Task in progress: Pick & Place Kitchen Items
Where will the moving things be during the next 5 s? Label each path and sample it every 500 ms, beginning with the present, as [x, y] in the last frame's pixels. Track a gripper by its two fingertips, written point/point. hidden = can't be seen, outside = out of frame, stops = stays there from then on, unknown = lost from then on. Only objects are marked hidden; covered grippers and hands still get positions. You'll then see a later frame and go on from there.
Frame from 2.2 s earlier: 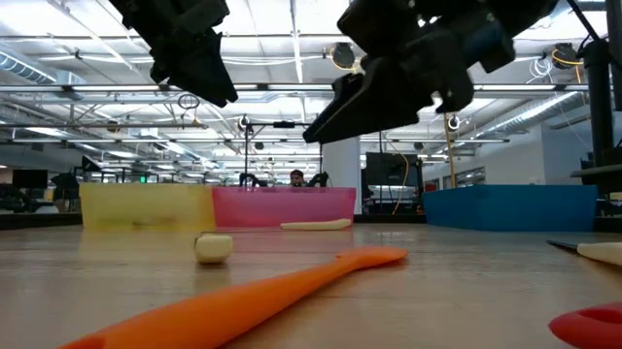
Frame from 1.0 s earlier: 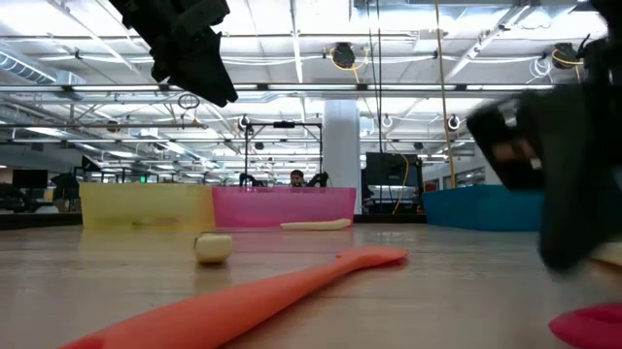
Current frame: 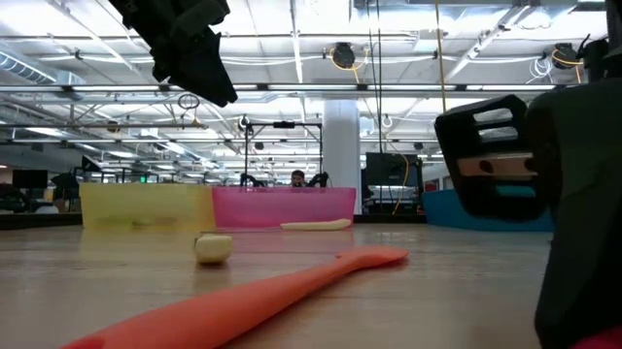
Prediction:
red silicone spatula: [605, 340] [554, 212] [492, 204] [453, 199] [448, 198] [439, 194] [424, 187] [416, 180] [413, 172] [409, 164] [360, 158]
cream-handled knife: hidden [558, 252] [549, 248] [544, 246] stops
robot's left gripper: [227, 104]/[236, 100] [228, 104]/[236, 100] [228, 104]/[237, 99] [227, 104]/[236, 100] [240, 135]/[245, 132] [327, 194]/[332, 189] [356, 171]/[362, 164] [366, 139]/[370, 133] [366, 142]/[367, 140] [362, 139]/[364, 137] [305, 108]/[307, 107]
robot's right gripper: outside [489, 214]/[471, 207] [351, 115]/[347, 112] [363, 174]/[363, 174] [346, 153]/[346, 153] [333, 134]/[333, 134] [325, 120]/[325, 120] [319, 115]/[319, 115] [317, 110]/[316, 109] [335, 78]/[332, 74] [359, 73]/[355, 68]

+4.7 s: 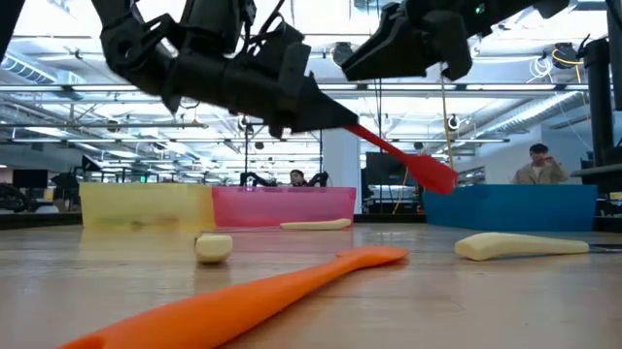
red silicone spatula: [408, 161] [327, 156] [312, 174] [316, 194] hidden hidden hidden hidden hidden hidden hidden
robot's left gripper: [353, 120]/[354, 118] [288, 114]/[290, 114] [286, 145]/[288, 144] [288, 171]/[290, 170] [269, 182]/[277, 180] [258, 185]/[269, 184] [262, 181]/[276, 179] [311, 138]/[321, 130] [344, 111]/[350, 95] [324, 107]/[338, 81] [307, 70]/[321, 37]
robot's right gripper: [350, 76]/[346, 70] [359, 74]/[355, 69] [360, 75]/[355, 70] [360, 76]/[356, 71] [360, 77]/[357, 73] [360, 76]/[357, 73] [360, 76]/[357, 73] [365, 66]/[357, 67] [373, 59]/[360, 65] [373, 82]/[350, 87] [405, 125]/[356, 124]

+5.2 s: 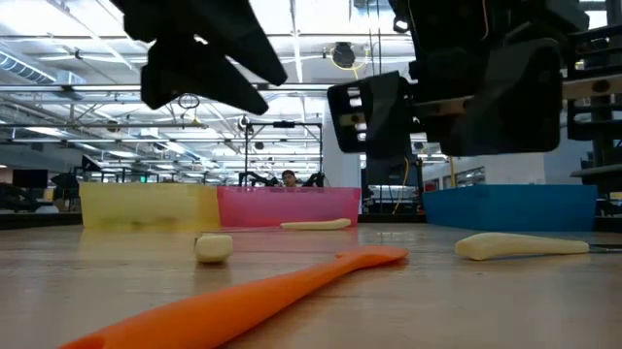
orange silicone spatula: [238, 303] [238, 303] [238, 303] [221, 300] [194, 294] [209, 295] [246, 297] [283, 299] [311, 300] [334, 295] [330, 289]
robot's left gripper: [270, 109]/[285, 82] [266, 110]/[282, 81] [258, 112]/[275, 78] [258, 111]/[274, 77] [236, 118]/[248, 64] [196, 252]/[196, 183] [208, 326]/[199, 320] [245, 318]/[248, 308] [255, 313]/[260, 303] [296, 288]/[307, 280] [326, 266]/[345, 252]
robot's right gripper: [449, 141]/[380, 149] [399, 155]/[327, 163] [405, 225]/[339, 221] [373, 304]/[331, 294] [351, 296]/[345, 295] [371, 297]/[370, 297] [361, 277]/[349, 275] [347, 280]/[310, 259] [334, 264]/[296, 238] [372, 301]/[331, 277] [334, 281]/[304, 260]

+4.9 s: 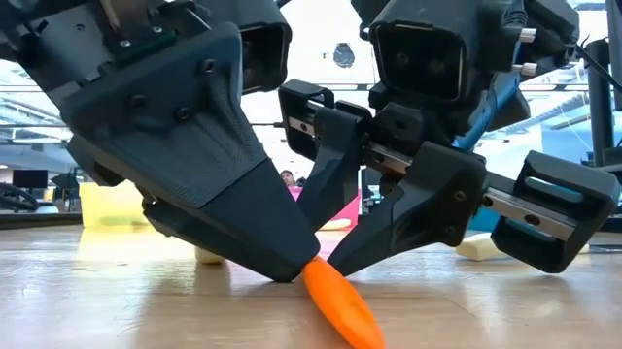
orange silicone spatula: [330, 291] [328, 284] [341, 201] [354, 118] [343, 107] [303, 78] [317, 119] [319, 143] [321, 167] [316, 169] [318, 173]
robot's left gripper: [322, 270]/[338, 259] [329, 245]/[359, 207] [366, 170]/[396, 110] [365, 150]/[394, 81] outside outside outside [286, 17]/outside [273, 61]/[283, 42] [271, 70]/[282, 51] [270, 70]/[282, 50]
robot's right gripper: [335, 282]/[304, 260] [341, 285]/[309, 263] [337, 283]/[306, 261] [320, 268]/[317, 266] [286, 195]/[286, 194] [272, 103]/[272, 103] [298, 128]/[298, 128] [300, 121]/[300, 121] [307, 160]/[307, 160] [299, 151]/[300, 149] [301, 149]/[306, 147]

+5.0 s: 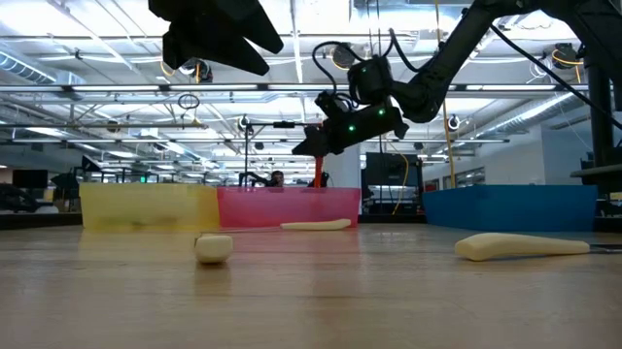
orange silicone spatula: [318, 173] [331, 174] [340, 174] [336, 177] [328, 192] [328, 192] [328, 192] [323, 194] [311, 198] [305, 200] [302, 201]
robot's left gripper: [270, 70]/[282, 50] [270, 70]/[282, 50] [270, 70]/[281, 50] [270, 70]/[281, 51] [278, 79]/[289, 63] [282, 99]/[296, 94] [338, 102]/[341, 101] [340, 154]/[341, 154] [304, 184]/[304, 184] [308, 155]/[308, 155] [310, 66]/[311, 66]
robot's right gripper: [301, 149]/[306, 147] [319, 157]/[322, 156] [327, 154]/[331, 154] [307, 124]/[318, 126] [295, 85]/[302, 91] [356, 99]/[358, 100] [399, 107]/[399, 107] [426, 147]/[426, 147] [440, 147]/[440, 147] [490, 129]/[475, 139] [522, 182]/[495, 191]

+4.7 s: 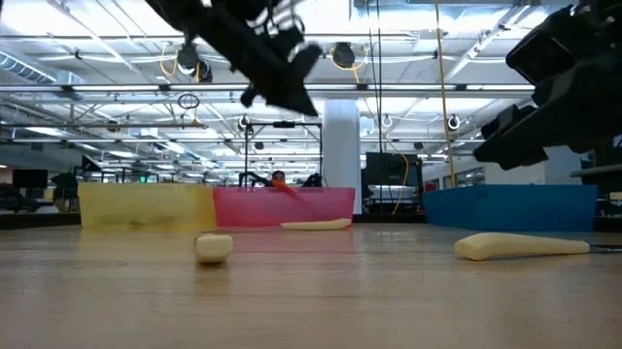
orange silicone spatula: [302, 201] [302, 201] [302, 202] [301, 203] [300, 205] [298, 208] stops
cream-handled knife: [544, 246] [544, 246] [544, 246] [544, 246] [544, 246] [544, 246] [544, 246] [540, 246] [532, 235] [518, 185] [504, 134]
robot's left gripper: [314, 115]/[315, 115] [302, 81]/[302, 81] [287, 178]/[287, 178] [276, 182]/[276, 182] [281, 184]/[281, 184] [272, 163]/[273, 163] [289, 80]/[290, 79] [294, 56]/[295, 55] [295, 49]/[296, 48] stops
robot's right gripper: [502, 133]/[480, 147] [528, 208]/[497, 213] [523, 201]/[492, 208] [523, 200]/[493, 208] [522, 199]/[493, 208] [540, 200]/[505, 211] [522, 207]/[491, 213] [517, 267]/[481, 261] [505, 282]/[491, 277] [497, 212]/[481, 211] [439, 124]/[434, 124]

